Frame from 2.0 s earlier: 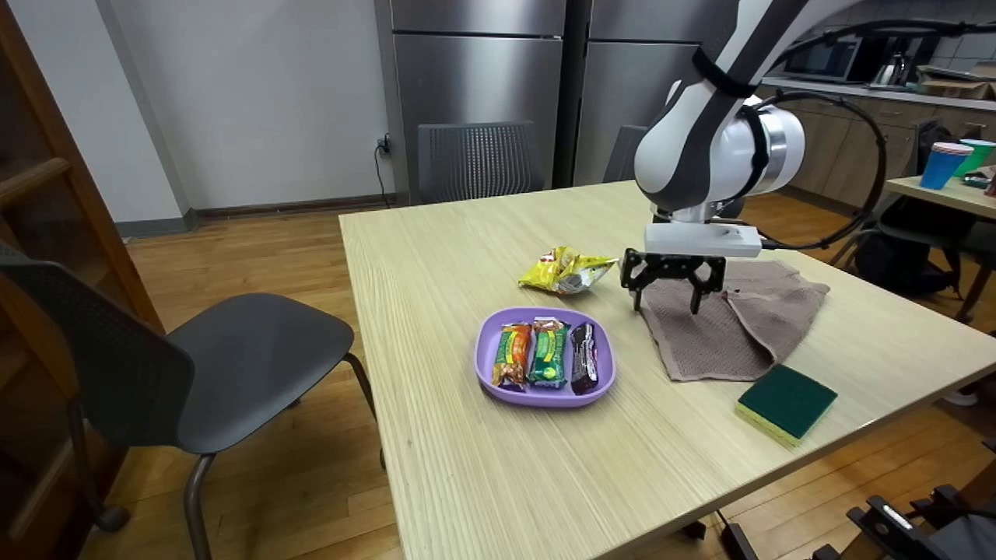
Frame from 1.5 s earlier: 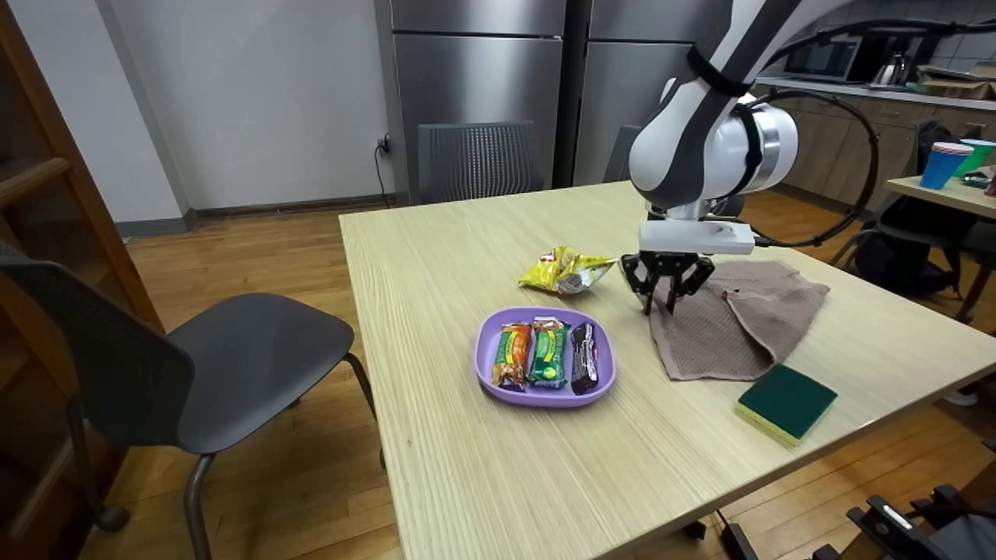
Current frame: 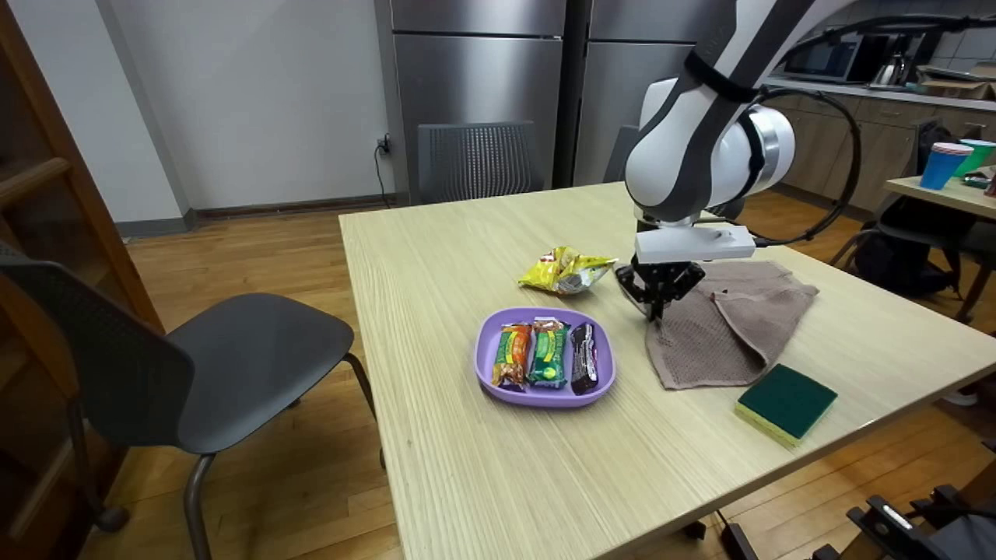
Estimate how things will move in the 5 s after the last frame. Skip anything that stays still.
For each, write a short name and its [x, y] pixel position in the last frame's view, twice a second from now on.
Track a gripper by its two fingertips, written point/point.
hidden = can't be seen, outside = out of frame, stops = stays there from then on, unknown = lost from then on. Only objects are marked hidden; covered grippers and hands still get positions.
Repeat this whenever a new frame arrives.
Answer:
brown knitted towel: [721, 319] [713, 325] [706, 331] [699, 331] [691, 330] [684, 330] [674, 331] [662, 332] [645, 334] [624, 336] [601, 338]
yellow snack bag: [566, 272] [566, 272] [566, 272] [566, 272] [564, 272] [562, 272] [559, 273] [557, 274] [554, 275] [547, 273] [545, 272]
gripper: [655, 319]/[652, 320] [653, 328]/[650, 328] [646, 334]/[643, 334] [638, 326]/[634, 326] [630, 312]/[627, 313] [624, 306]/[621, 307] [610, 305]/[607, 305] [595, 297]/[592, 298] [578, 294]/[575, 294] [556, 298]/[553, 299] [534, 299]/[530, 299]

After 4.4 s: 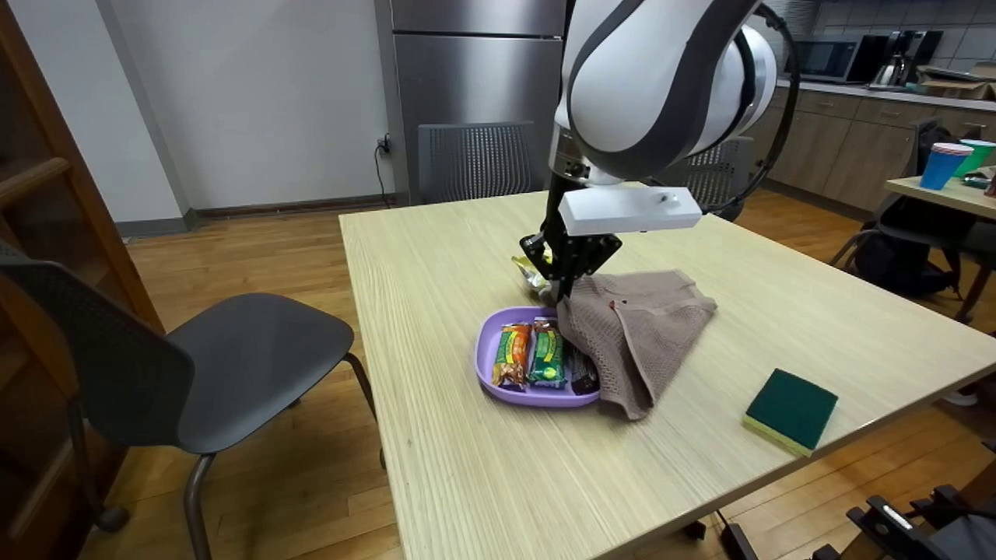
brown knitted towel: [629, 336] [605, 337] [582, 339] [563, 344] [545, 350] [536, 352] stops
gripper: [561, 297]/[557, 298] [539, 299]/[535, 300] [511, 301]/[508, 302] [489, 308]/[485, 309] [467, 317]/[463, 318] [456, 319]/[452, 320] [473, 309]/[441, 318] [505, 293]/[442, 308] [533, 290]/[471, 302] [553, 295]/[493, 306] [572, 301]/[513, 310]

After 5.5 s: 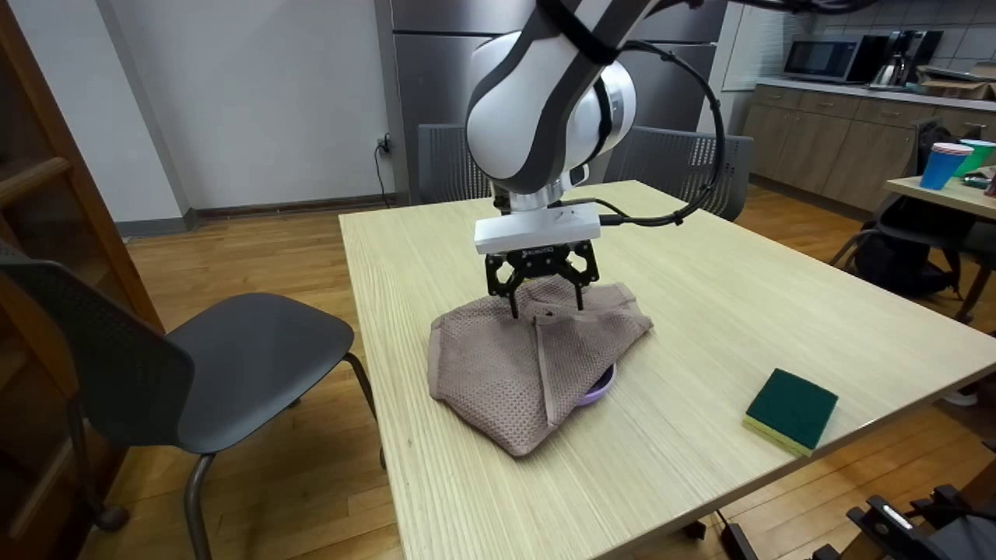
gripper: [576, 306]/[518, 316] [575, 309]/[516, 318] [574, 314]/[515, 318] [575, 321]/[516, 320] [573, 323]/[515, 320] [571, 323]/[513, 318] [572, 319]/[514, 313] [565, 323]/[526, 318] [548, 324]/[544, 323] [547, 321]/[545, 320] [561, 329]/[558, 329]

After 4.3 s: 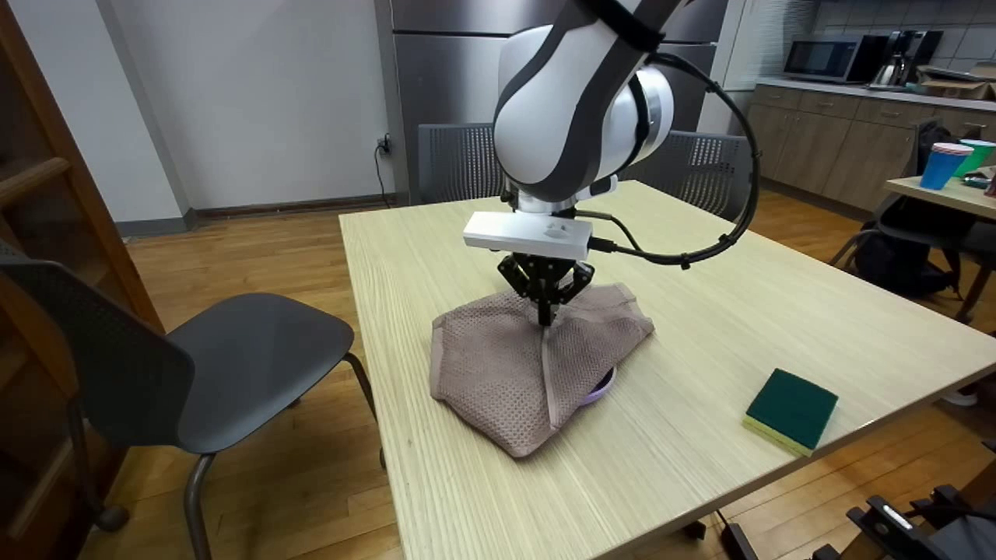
brown knitted towel: [532, 358] [536, 361] [549, 372] [559, 379] [563, 380] [565, 381] [567, 382] [570, 384] [572, 385] stops
gripper: [547, 322]/[545, 321] [554, 324]/[551, 323] [579, 342]/[576, 341] [608, 360]/[605, 359] [627, 369]/[624, 368] [645, 379]/[641, 378] [659, 389]/[656, 388] [675, 401]/[668, 400] [707, 406]/[654, 395] [726, 389]/[645, 372] [719, 367]/[639, 351]

